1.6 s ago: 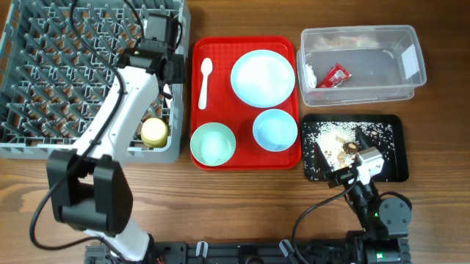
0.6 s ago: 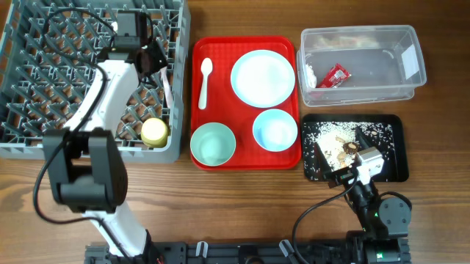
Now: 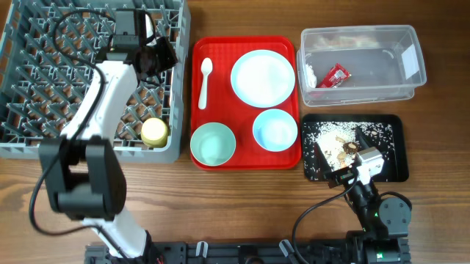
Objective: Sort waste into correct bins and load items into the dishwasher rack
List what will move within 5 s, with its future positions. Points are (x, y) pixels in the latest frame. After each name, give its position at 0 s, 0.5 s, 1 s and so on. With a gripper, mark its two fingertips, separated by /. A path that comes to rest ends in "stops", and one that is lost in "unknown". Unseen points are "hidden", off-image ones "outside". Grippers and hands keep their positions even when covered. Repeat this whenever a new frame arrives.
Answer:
white plastic spoon: (205, 83) (208, 85) (211, 87) (214, 89) (176, 78) hidden hidden (166, 75) stops
robot's left gripper: (169, 58)/(178, 55) (193, 73)/(213, 72) (201, 84)/(209, 84) (215, 88)/(216, 88) (179, 63)/(179, 63) (143, 80)/(177, 78) (170, 97)/(199, 97) (195, 134)/(213, 133) (187, 138)/(202, 136) (192, 149)/(199, 149) (199, 134)/(200, 134)

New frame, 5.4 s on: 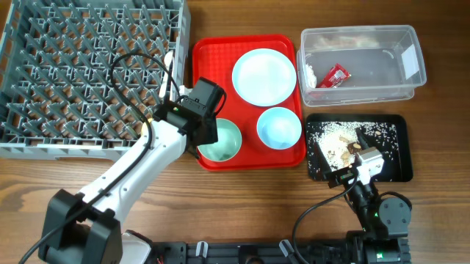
green bowl: (220, 139) (219, 135) (194, 102) (140, 49) (136, 44) (136, 43) (144, 50) (156, 60) stops
light blue bowl: (279, 128) (279, 128) (279, 128) (279, 128) (279, 128) (279, 128) (279, 128) (279, 128) (279, 128) (279, 128) (259, 122)
robot's left gripper: (192, 132)/(205, 131) (201, 139)/(202, 139) (174, 88)/(174, 88) (124, 51)/(124, 51) (128, 40)/(128, 40) (121, 41)/(122, 42) (141, 39)/(152, 42) (158, 32)/(184, 33) (205, 62)/(238, 67) (252, 131)/(279, 134) (261, 140)/(262, 140)

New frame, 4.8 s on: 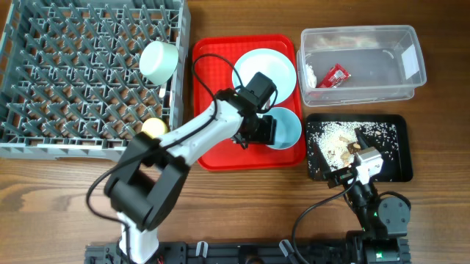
light blue bowl: (279, 128) (228, 112) (174, 89) (115, 49) (105, 60) (112, 54) (125, 67) hidden (138, 88) stops
light blue plate: (264, 77) (264, 77) (264, 77) (264, 77) (264, 77) (264, 77) (264, 77) (264, 77) (264, 77) (264, 77) (260, 94)
robot's left gripper: (253, 138)/(274, 139) (239, 127)/(239, 127) (138, 93)/(138, 93) (98, 55)/(98, 55) (89, 71)/(89, 71) (100, 66)/(101, 66) (97, 67)/(113, 68) (97, 70)/(134, 68) (141, 71)/(183, 66) (227, 74)/(253, 75) (228, 100)/(240, 100)

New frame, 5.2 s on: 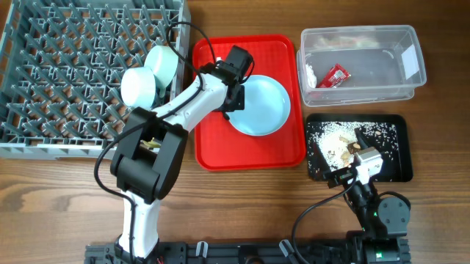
light blue plate: (258, 105) (232, 92) (197, 61) (145, 53) (93, 44) (79, 49) (92, 64) stops
robot's left gripper: (227, 103)/(227, 103) (205, 82)/(205, 82) (131, 54)/(131, 54) (43, 44)/(43, 44) (38, 47)/(38, 47) (54, 50)/(55, 51) (28, 35)/(68, 39) (34, 23)/(83, 16) (115, 91)/(164, 87) (126, 118)/(173, 113) (88, 115)/(139, 111)

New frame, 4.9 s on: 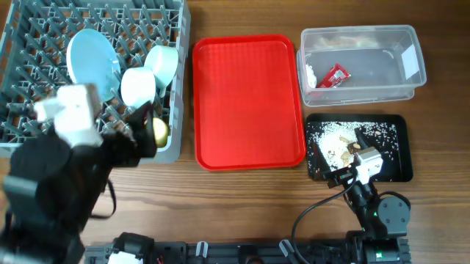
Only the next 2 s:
robot's left gripper: (96, 107)/(147, 104) (94, 138)/(139, 134) (127, 135)/(165, 138) (136, 139)/(172, 141) (135, 139)/(171, 142)

